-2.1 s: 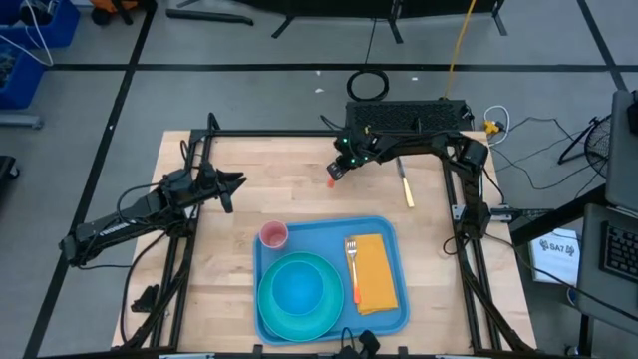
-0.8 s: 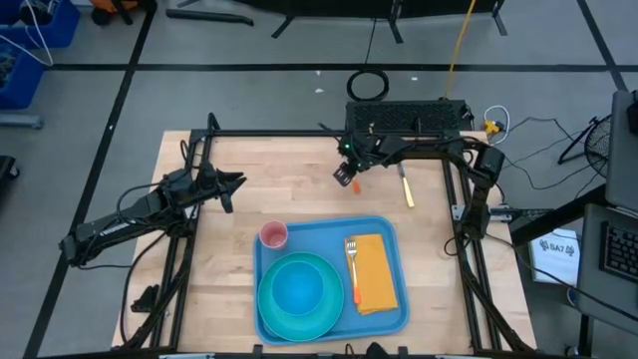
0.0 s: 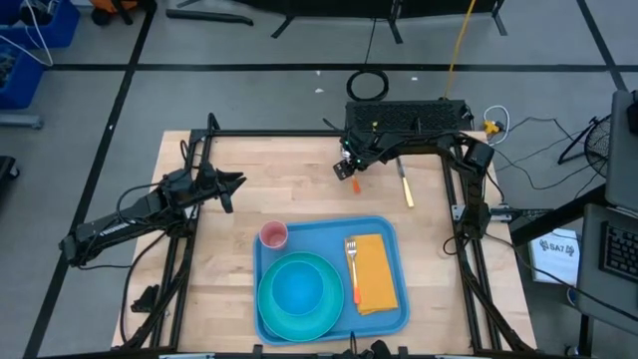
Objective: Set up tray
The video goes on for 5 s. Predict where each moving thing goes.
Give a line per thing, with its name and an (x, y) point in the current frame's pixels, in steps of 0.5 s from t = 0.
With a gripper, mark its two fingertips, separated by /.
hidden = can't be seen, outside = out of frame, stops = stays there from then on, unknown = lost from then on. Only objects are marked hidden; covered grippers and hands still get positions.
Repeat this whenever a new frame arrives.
spoon with orange handle: (352, 170) (347, 174) (342, 178) (377, 239) (376, 258) (372, 260) (375, 266) (370, 270) stops
robot's right gripper: (342, 170)/(352, 165) (349, 167)/(349, 167) (336, 169)/(336, 169) (372, 236)/(372, 236) (373, 257)/(373, 257) (368, 258)/(368, 258) (371, 265)/(371, 265) (365, 269)/(365, 269) (362, 267)/(364, 267) (361, 265)/(364, 264) (370, 227)/(371, 226)

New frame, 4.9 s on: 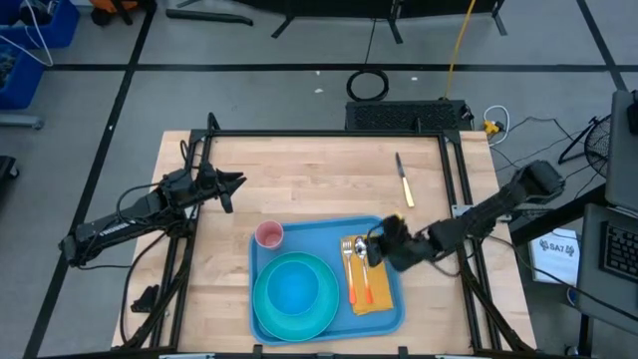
knife with cream handle: (405, 181) (405, 181) (405, 181) (395, 187) (384, 196) (372, 205) (372, 223) (375, 244) (378, 265) stops
robot's right gripper: (363, 240)/(364, 239) (419, 194)/(419, 194) (405, 189)/(411, 186) (402, 195)/(408, 192) (400, 189)/(403, 188) (375, 202)/(377, 201) (390, 263)/(392, 263) (385, 280)/(387, 279) (378, 279)/(381, 280) stops

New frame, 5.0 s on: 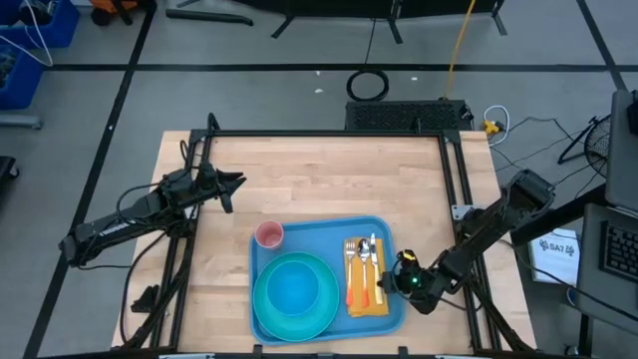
robot's right gripper: (376, 284)/(381, 284) (392, 260)/(396, 258) (424, 174)/(430, 169) (420, 170)/(424, 164) (404, 182)/(406, 175) (407, 177)/(408, 169) (409, 175)/(410, 168) (403, 189)/(403, 182) (397, 185)/(398, 181) (393, 190)/(394, 186) (402, 191)/(403, 188)

